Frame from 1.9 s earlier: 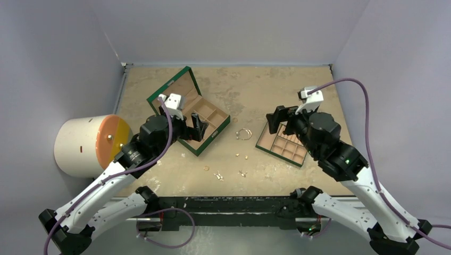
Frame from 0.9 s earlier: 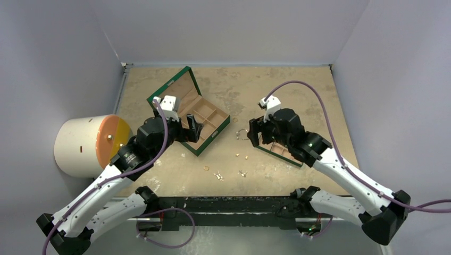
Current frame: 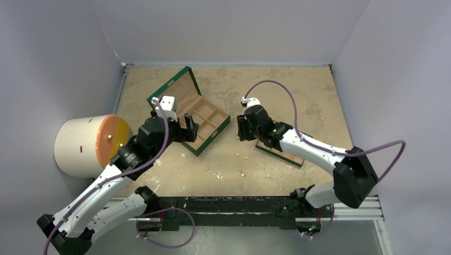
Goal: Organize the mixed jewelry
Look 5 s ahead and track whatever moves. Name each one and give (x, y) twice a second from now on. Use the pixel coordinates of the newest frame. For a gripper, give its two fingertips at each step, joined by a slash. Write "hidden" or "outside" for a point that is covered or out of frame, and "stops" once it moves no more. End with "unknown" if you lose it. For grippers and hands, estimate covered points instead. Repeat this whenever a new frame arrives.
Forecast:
silver bangle bracelet: hidden (244, 134) (244, 134) (244, 134) (244, 134) (249, 144) (240, 169) stops
robot's right gripper: (239, 133)/(247, 131) (234, 130)/(241, 129) (234, 131)/(240, 130) (234, 131)/(238, 130) (235, 131)/(239, 131) (237, 130)/(237, 130) (238, 125)/(238, 125) (239, 135)/(243, 134) (242, 162)/(248, 161) (242, 166)/(252, 166) (241, 165)/(249, 166)

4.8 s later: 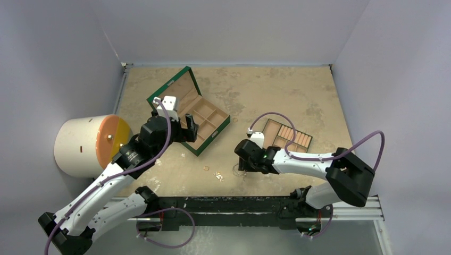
silver bangle bracelet: (240, 170) (238, 169) (236, 167) (234, 164) (227, 148) (218, 121) (208, 110) (206, 110) stops
robot's left gripper: (176, 122)/(198, 125) (176, 122)/(198, 125) (176, 122)/(198, 125) (176, 122)/(198, 125) (173, 121)/(195, 124) (166, 120)/(189, 121) (163, 119)/(186, 120) stops
robot's right gripper: (241, 166)/(250, 166) (240, 163)/(246, 164) (242, 163)/(244, 163) (241, 161)/(243, 161) (233, 143)/(236, 143) (225, 114)/(227, 113) (213, 104)/(215, 103) (209, 105)/(211, 105) (210, 104)/(212, 103) (207, 105)/(212, 105) (208, 107)/(215, 107)

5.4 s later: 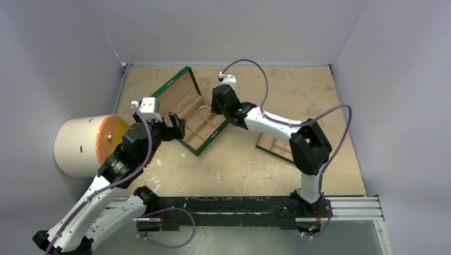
green divided jewelry tray: (284, 142) (284, 142) (284, 142) (284, 142) (284, 142) (284, 142) (284, 142) (281, 134) (263, 114) (231, 107) (214, 109)
robot's left gripper: (162, 119)/(185, 119) (165, 119)/(187, 119) (168, 120)/(190, 121) (167, 120)/(189, 120) (166, 119)/(188, 120) (166, 119)/(188, 120) (166, 119)/(188, 120) (165, 119)/(187, 120) (163, 119)/(185, 119) (149, 119)/(171, 115) (126, 123)/(147, 114)
robot's right gripper: (213, 104)/(218, 104) (225, 124)/(230, 123) (257, 142)/(265, 142) (274, 139)/(281, 141) (275, 137)/(281, 139) (274, 138)/(278, 139) (275, 139)/(275, 139) (275, 135)/(275, 135) (255, 117)/(255, 117) (225, 112)/(225, 112) (204, 112)/(204, 112)

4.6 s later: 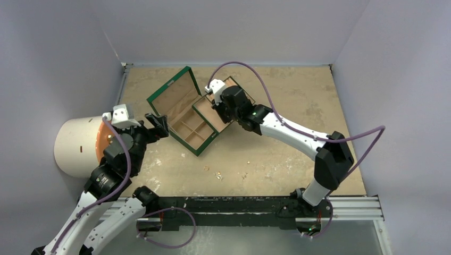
green divided jewelry tray: (223, 105) (211, 110) (202, 114) (201, 116) (200, 118) (201, 120) (201, 120) (199, 122) (199, 125) stops
robot's left gripper: (143, 119)/(165, 115) (122, 125)/(142, 114) (118, 126)/(137, 114) (117, 126)/(137, 114) (118, 126)/(137, 114) (119, 126)/(138, 114) (119, 126)/(139, 114) (119, 126)/(139, 114) (120, 126)/(139, 114) (120, 125)/(140, 113) (123, 125)/(143, 113)
robot's right gripper: (219, 111)/(219, 111) (201, 113)/(201, 113) (199, 120)/(199, 120) (197, 123)/(197, 123) (196, 124)/(196, 124) (196, 126)/(196, 126) (196, 127)/(196, 127) (194, 129)/(194, 129) (193, 134)/(193, 134) (192, 138)/(197, 132) (212, 119)/(220, 113)

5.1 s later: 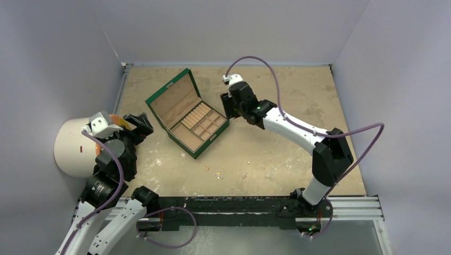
small gold ring: (235, 120) (235, 120) (235, 120) hidden hidden hidden hidden hidden hidden (221, 165) (223, 167)
robot's left gripper: (124, 124)/(144, 113) (125, 123)/(146, 112) (125, 123)/(146, 112) (126, 123)/(146, 112) (126, 123)/(146, 112) (126, 123)/(146, 112) (129, 122)/(150, 112) (149, 118)/(170, 112) (184, 121)/(200, 124) (212, 151)/(222, 157) (220, 163)/(226, 168)
robot's right gripper: (226, 111)/(235, 107) (233, 110)/(240, 111) (230, 110)/(235, 112) (231, 114)/(236, 116) (233, 116)/(236, 118) (235, 118)/(235, 118) (239, 120)/(239, 120) (238, 130)/(238, 130) (226, 154)/(226, 154) (221, 167)/(221, 167) (223, 171)/(223, 171)

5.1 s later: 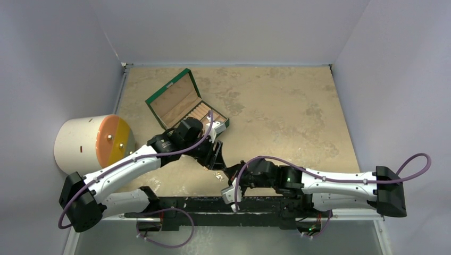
small gold ring: (223, 168) (223, 168) (222, 167) (220, 158) (218, 145) (219, 139) stops
robot's left gripper: (220, 164)/(226, 168) (223, 166)/(225, 168) (224, 166)/(225, 166) (220, 155)/(221, 155) (218, 140)/(219, 140) (218, 137)/(218, 137) stops
robot's right gripper: (223, 171)/(223, 171) (223, 172)/(223, 172) (223, 171)/(223, 171) (225, 166)/(225, 161) (228, 148)/(235, 135) (222, 154)/(224, 142) (220, 148)/(218, 139) (221, 144)/(220, 137) (222, 140)/(221, 135) stops

